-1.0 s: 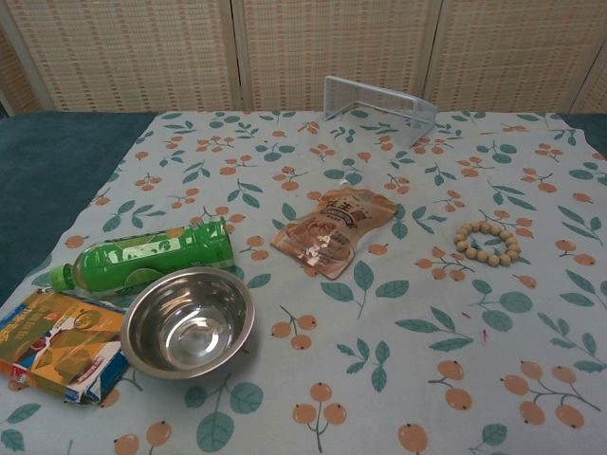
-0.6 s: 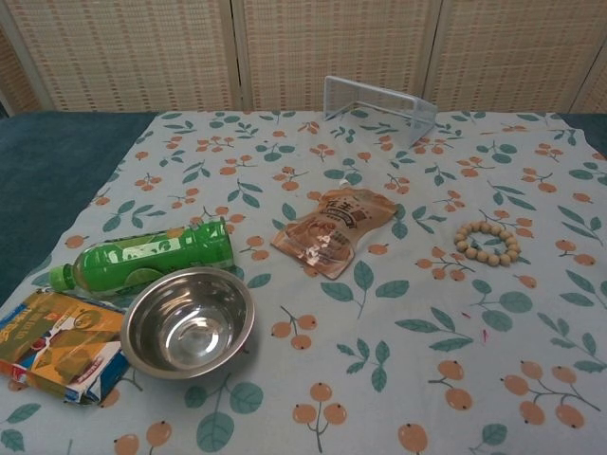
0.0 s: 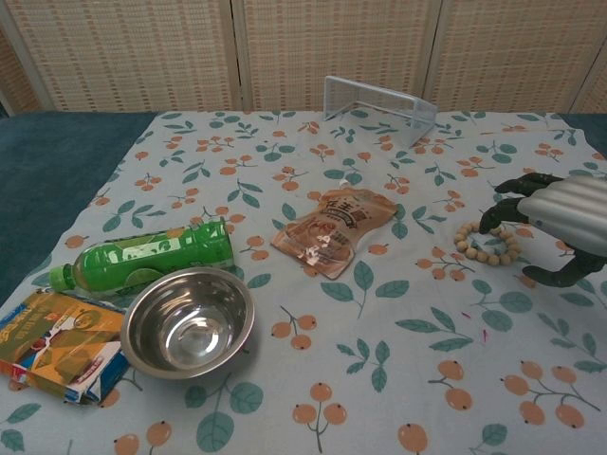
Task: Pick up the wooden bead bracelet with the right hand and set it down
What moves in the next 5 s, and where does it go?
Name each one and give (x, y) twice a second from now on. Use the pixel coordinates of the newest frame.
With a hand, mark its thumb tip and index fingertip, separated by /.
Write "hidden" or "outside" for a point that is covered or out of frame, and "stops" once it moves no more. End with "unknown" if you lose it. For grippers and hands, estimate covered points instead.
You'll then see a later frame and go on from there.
wooden bead bracelet: (487, 244) (487, 244) (487, 245) (471, 236) (452, 193) (462, 186) (463, 207) (468, 213) (469, 209) (464, 227) (459, 229)
right robot hand: (523, 270)/(482, 231) (513, 274)/(492, 253) (500, 265)/(498, 254) (470, 237)/(483, 236) (466, 174)/(461, 180) (492, 162)/(469, 164) (502, 170)/(474, 186) (504, 175)/(479, 192) (502, 196)/(481, 187) (499, 187)/(464, 204) (505, 169)/(464, 208)

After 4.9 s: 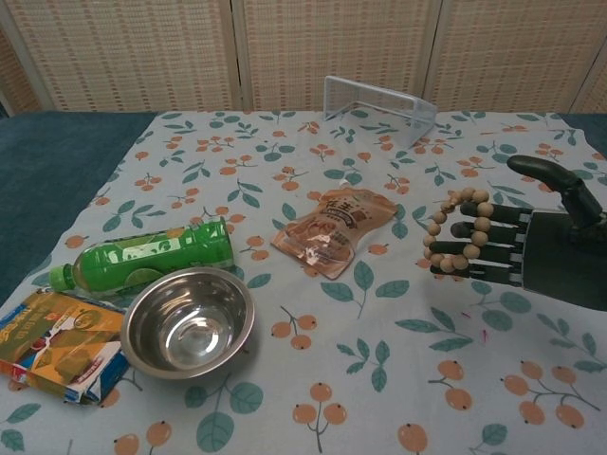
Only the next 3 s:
wooden bead bracelet: (458, 229) (461, 228) (465, 229) (477, 223) (506, 210) (511, 245) (507, 252)
right robot hand: (508, 162)/(462, 209) (493, 196)/(471, 206) (493, 209)/(473, 207) (496, 215)/(480, 215) (513, 218)/(501, 244) (533, 260)/(517, 260) (556, 275)/(519, 217)

